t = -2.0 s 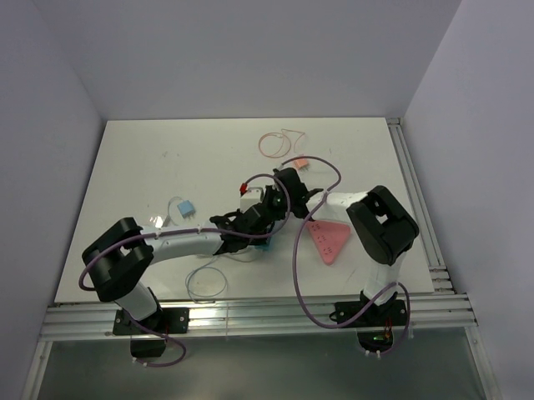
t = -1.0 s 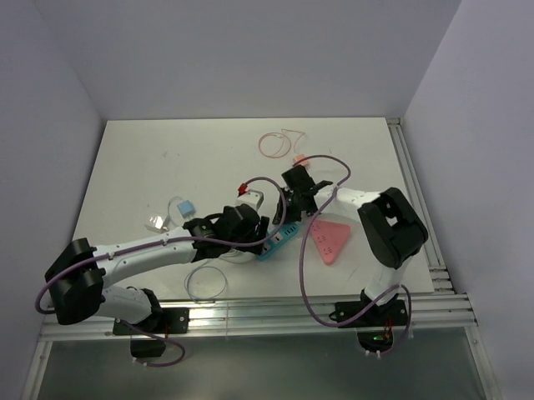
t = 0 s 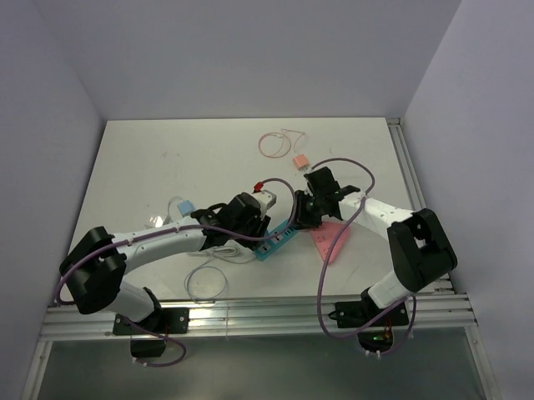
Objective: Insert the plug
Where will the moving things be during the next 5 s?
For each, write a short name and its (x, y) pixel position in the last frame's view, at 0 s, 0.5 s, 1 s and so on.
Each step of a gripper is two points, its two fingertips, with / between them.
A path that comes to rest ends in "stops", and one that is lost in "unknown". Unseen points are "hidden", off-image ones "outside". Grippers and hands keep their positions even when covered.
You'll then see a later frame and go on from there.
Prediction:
white plug adapter: (156, 223) (156, 223) (156, 223) (156, 223) (156, 223) (156, 223) (156, 223) (156, 223) (154, 225) (172, 194) (199, 193)
robot's left gripper: (252, 235)/(262, 241) (256, 238)/(260, 241) (257, 242)/(260, 244) (235, 244)/(259, 253) (229, 213)/(259, 219) (168, 202)/(197, 190) (141, 226)/(160, 204) (146, 236)/(162, 214) (149, 233)/(158, 219) (161, 195)/(170, 180) (201, 198)/(207, 181)
robot's right gripper: (288, 226)/(296, 227) (287, 222)/(288, 223) (287, 221)/(287, 221) (285, 221)/(286, 221) (281, 207)/(291, 208) (287, 198)/(298, 200) (289, 204)/(299, 205) (287, 210)/(296, 211) (286, 210)/(296, 211) (245, 203)/(262, 197) (204, 205)/(223, 196)

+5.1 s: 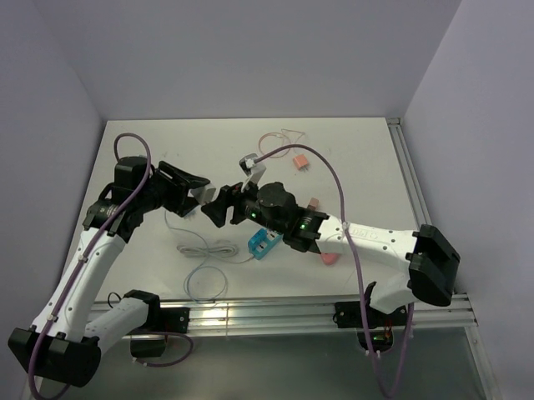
white plug adapter: (203, 194) (205, 192) (206, 194) (206, 194) (215, 192) (253, 195) (256, 205) (257, 206) (256, 208) (252, 212) (250, 209)
robot's left gripper: (202, 198)/(207, 181) (206, 196)/(210, 179) (208, 200)/(213, 184) (209, 201)/(214, 184) (204, 202)/(216, 179) (215, 193)/(227, 192) (239, 201)/(245, 209) (248, 208)/(251, 212) stops
robot's right gripper: (202, 207)/(222, 197) (201, 202)/(214, 197) (203, 195)/(221, 188) (202, 194)/(216, 190) (210, 194)/(218, 193) (257, 191)/(262, 191) (256, 204)/(257, 203) (256, 206)/(255, 205) (255, 208)/(254, 206) (252, 213)/(250, 211) (249, 209)/(248, 208)

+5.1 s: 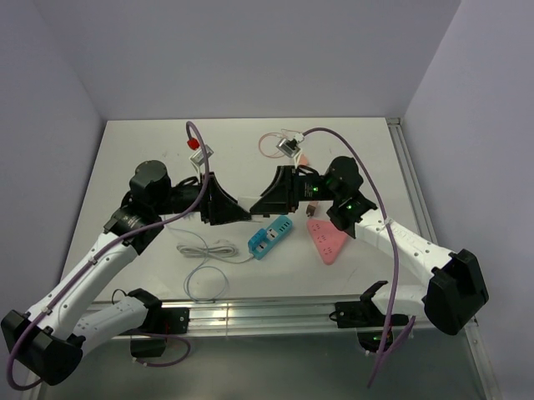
teal power strip: (271, 238) (271, 238) (271, 238) (270, 239) (267, 242) (266, 244) (262, 251) (254, 264) stops
bright blue plug adapter: (258, 238) (258, 238) (258, 238) (256, 241) (254, 244) (253, 246) (247, 253) (237, 264) stops
white plug adapter: (249, 209) (251, 206) (241, 196) (246, 197) (256, 200) (261, 206) (258, 217) (254, 229) (251, 240) (250, 247) (251, 249)
robot's left gripper: (249, 211)/(251, 215) (248, 209)/(251, 210) (232, 196)/(239, 195) (251, 206)/(259, 203) (260, 205)/(268, 201) (260, 207)/(268, 203) (250, 218)/(259, 214) (247, 232)/(256, 227) (246, 246)/(254, 240) (245, 250)/(253, 245) (246, 249)/(254, 244)
robot's right gripper: (249, 209)/(248, 207) (249, 205)/(250, 202) (284, 186)/(287, 188) (294, 210)/(294, 210) (289, 216)/(289, 216) (283, 221)/(283, 221) (281, 235)/(281, 235) (279, 244)/(279, 244) (286, 249)/(286, 249) (281, 247)/(281, 247) (280, 247)/(280, 247)

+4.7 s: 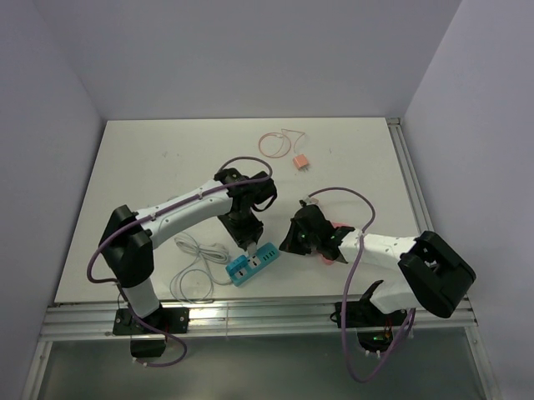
robot's left gripper: (246, 249)/(254, 244) (246, 252)/(254, 248) (247, 256)/(255, 252) (247, 257)/(255, 252) (245, 259)/(252, 254) (244, 259)/(252, 254) (244, 260)/(251, 255) (245, 258)/(252, 254) (243, 259)/(252, 253) (244, 253)/(254, 246) (243, 246)/(254, 239)

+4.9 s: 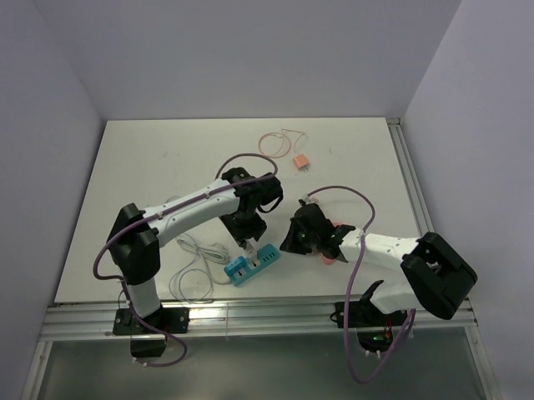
teal power strip: (253, 265) (253, 265) (252, 265) (248, 264) (212, 263) (194, 263) stops
bright blue plug adapter: (235, 266) (235, 266) (235, 266) (231, 266) (198, 268) (180, 268) stops
white plug adapter: (250, 252) (250, 252) (250, 251) (244, 250) (205, 250) (186, 251) stops
light blue charger with cable: hidden hidden hidden hidden hidden (186, 208) (186, 208) (186, 208) (186, 207) hidden (258, 136)
robot's left gripper: (244, 247)/(255, 240) (223, 227)/(241, 217) (209, 213)/(237, 204) (205, 208)/(232, 202) (199, 207)/(226, 200) (181, 199)/(210, 189) (150, 193)/(180, 178) (152, 192)/(181, 178) (149, 191)/(177, 177) (155, 190)/(183, 177) (172, 180)/(200, 170)
robot's right gripper: (281, 247)/(281, 247) (273, 241)/(285, 243) (265, 254)/(277, 258) (259, 258)/(268, 262) (222, 256)/(229, 258) (199, 244)/(221, 245) (179, 198)/(200, 190) (185, 216)/(203, 206) (177, 215)/(194, 206) (184, 210)/(195, 205) (232, 157)/(244, 156)

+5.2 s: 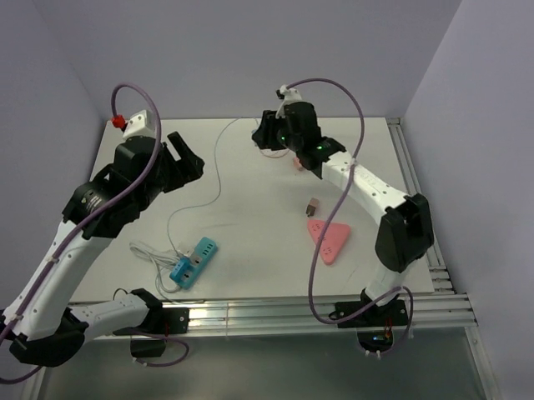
light blue charger with cable: (258, 136) (252, 194) (249, 212) (246, 216) (244, 215) (240, 214) (227, 206) (223, 203) (224, 205) (226, 207) (228, 211)
pink triangular power strip: (329, 238) (329, 238) (329, 238) (329, 238) (329, 238) (329, 238) (329, 238) (329, 238) (329, 238) (326, 238) (318, 236)
robot's left gripper: (176, 171)/(202, 161) (200, 168)/(224, 162) (223, 213)/(240, 205) (230, 215)/(244, 206) (235, 220)/(245, 213) (242, 220)/(245, 218) (224, 209)/(230, 206) (217, 203)/(224, 200) (220, 208)/(226, 205) (221, 210)/(227, 207) (223, 213)/(229, 211)
robot's right gripper: (253, 137)/(265, 135) (249, 207)/(255, 197) (246, 223)/(250, 210) (243, 223)/(247, 210) (241, 223)/(245, 209) (239, 224)/(242, 211) (252, 227)/(263, 211) (324, 201)/(341, 210) (340, 214)/(356, 227) (334, 226)/(346, 237) (329, 230)/(336, 237)

